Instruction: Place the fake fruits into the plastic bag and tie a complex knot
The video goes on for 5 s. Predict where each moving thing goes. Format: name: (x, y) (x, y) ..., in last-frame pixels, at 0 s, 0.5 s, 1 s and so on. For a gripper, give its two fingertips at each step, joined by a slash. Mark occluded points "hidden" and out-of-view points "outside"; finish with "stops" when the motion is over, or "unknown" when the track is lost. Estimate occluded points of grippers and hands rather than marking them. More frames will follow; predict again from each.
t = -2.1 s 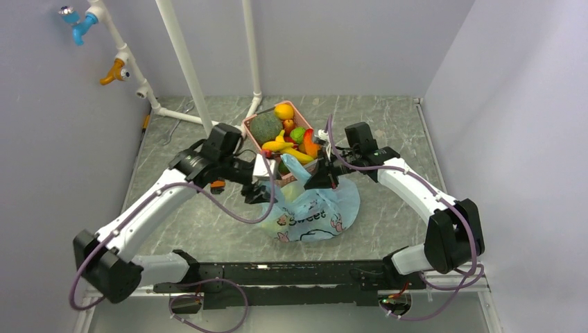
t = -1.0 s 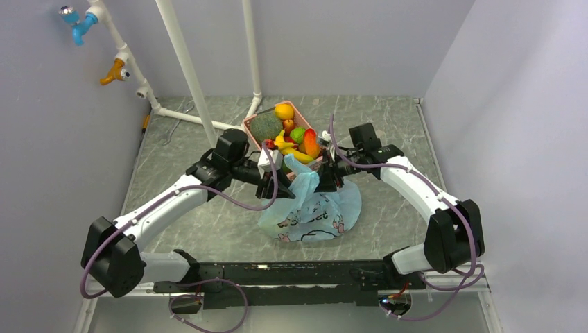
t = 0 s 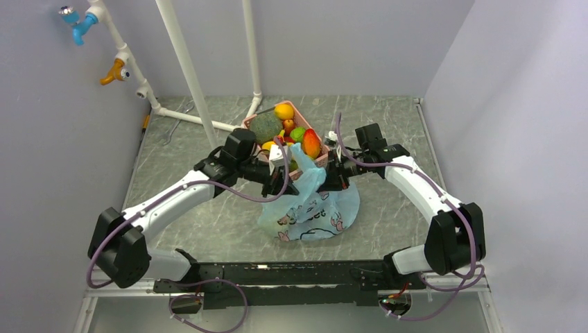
robot's left gripper: (299, 193)/(299, 193) (298, 186)/(298, 186) (302, 187)/(302, 187) (297, 180)/(297, 195) (284, 149)/(285, 173) (290, 158)/(289, 170) (288, 162)/(288, 162) (295, 172)/(295, 172) (313, 208)/(313, 208) (302, 184)/(302, 184) (299, 191)/(299, 191)
robot's right gripper: (315, 189)/(315, 187) (311, 195)/(311, 182) (307, 192)/(307, 181) (307, 185)/(307, 185) (306, 192)/(306, 191) (306, 193)/(306, 192) (308, 192)/(308, 191) (307, 189)/(307, 188) (309, 185)/(309, 185) (310, 184)/(310, 184) (296, 189)/(301, 183)

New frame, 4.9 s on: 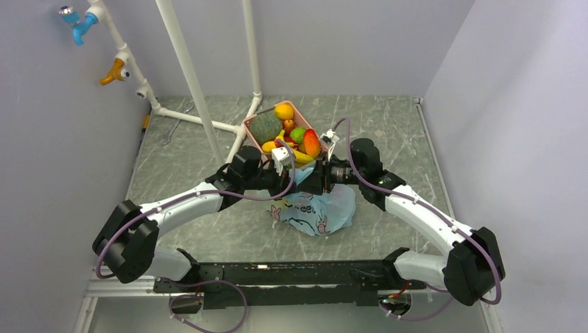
light blue plastic bag with fruits: (312, 204) (315, 205) (315, 206) (303, 216) stops
robot's left gripper: (299, 189)/(299, 189) (299, 192)/(299, 192) (303, 190)/(303, 190) (304, 192)/(304, 192) (303, 204)/(303, 204) (308, 204)/(308, 204) stops
robot's right gripper: (296, 187)/(300, 184) (324, 149)/(326, 146) (325, 194)/(328, 190) (296, 208)/(299, 201) (305, 202)/(309, 192) (293, 203)/(297, 191) (323, 188)/(326, 183) (307, 205)/(309, 199) (294, 207)/(298, 198) (306, 197)/(312, 183) (306, 199)/(308, 195)

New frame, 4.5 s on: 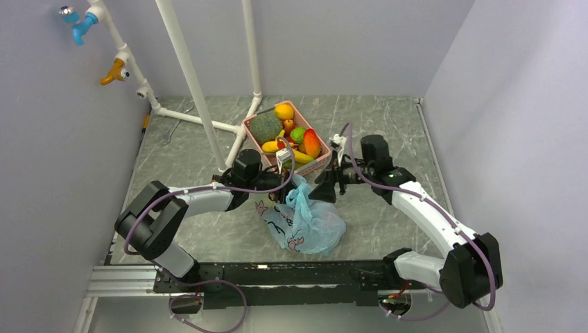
robot's right gripper: (308, 196)/(314, 182) (306, 199)/(307, 195) (299, 195)/(303, 187) (317, 214)/(321, 199) (290, 206)/(293, 203) (318, 187)/(324, 177) (299, 208)/(305, 193) (288, 202)/(297, 186) (315, 196)/(319, 186) (299, 211)/(300, 208) (299, 206)/(301, 199)

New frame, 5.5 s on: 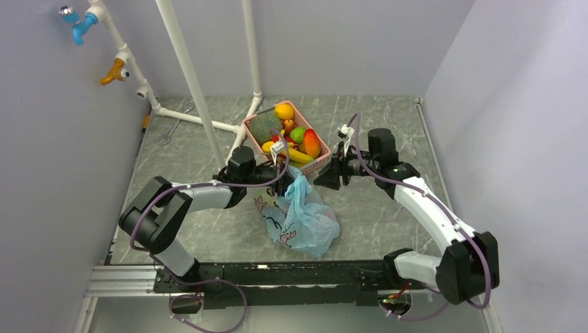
robot's left gripper: (307, 194)/(307, 194) (307, 194)/(307, 194) (307, 192)/(307, 192) (307, 193)/(307, 193) (306, 196)/(306, 196) (306, 196)/(306, 196) (305, 197)/(305, 197) (305, 197)/(305, 197) (305, 196)/(305, 196) (304, 195)/(304, 197) (276, 184)/(279, 195)
robot's right gripper: (313, 182)/(318, 173) (298, 200)/(302, 190) (291, 200)/(295, 190) (286, 200)/(289, 187) (307, 195)/(311, 183) (306, 194)/(307, 188) (303, 193)/(304, 192) (306, 198)/(306, 193) stops

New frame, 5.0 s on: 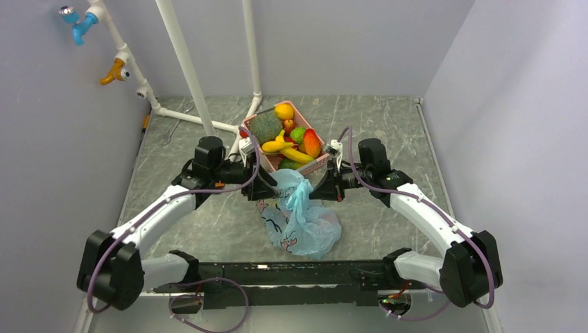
robot's left gripper: (277, 184)/(280, 195) (287, 197)/(288, 211) (289, 198)/(291, 205) (275, 198)/(275, 198) (269, 204)/(269, 204) (270, 205)/(270, 205) (270, 205)/(270, 205) (268, 204)/(268, 204) (257, 187)/(257, 187) (244, 200)/(244, 200) (239, 185)/(239, 185)
robot's right gripper: (309, 196)/(309, 195) (309, 198)/(309, 197) (308, 198)/(308, 197) (321, 194)/(321, 194) (329, 196)/(330, 194) (319, 200)/(320, 187) (306, 203)/(305, 187) (304, 199)/(304, 198) (321, 186)/(321, 185) (346, 209)/(347, 209) (359, 195)/(359, 195)

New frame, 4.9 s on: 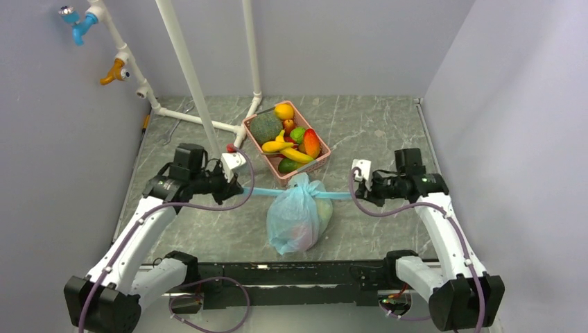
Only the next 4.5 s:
light blue plastic bag with fruits: (299, 214) (280, 215) (289, 216) (288, 216) (290, 215) (298, 211) stops
robot's left gripper: (241, 190)/(241, 190) (222, 196)/(222, 196) (241, 196)/(242, 198) (236, 190)/(241, 210) (244, 195)/(244, 195) (251, 200)/(251, 200) (248, 187)/(248, 187) (249, 183)/(254, 198) (227, 152)/(242, 174) (188, 163)/(212, 170)
robot's right gripper: (356, 197)/(356, 196) (374, 216)/(374, 214) (343, 218)/(343, 190) (329, 218)/(330, 205) (339, 205)/(339, 204) (352, 210)/(353, 209) (354, 198)/(354, 198) (348, 198)/(356, 182) (342, 167)/(359, 146) (367, 160)/(389, 157)

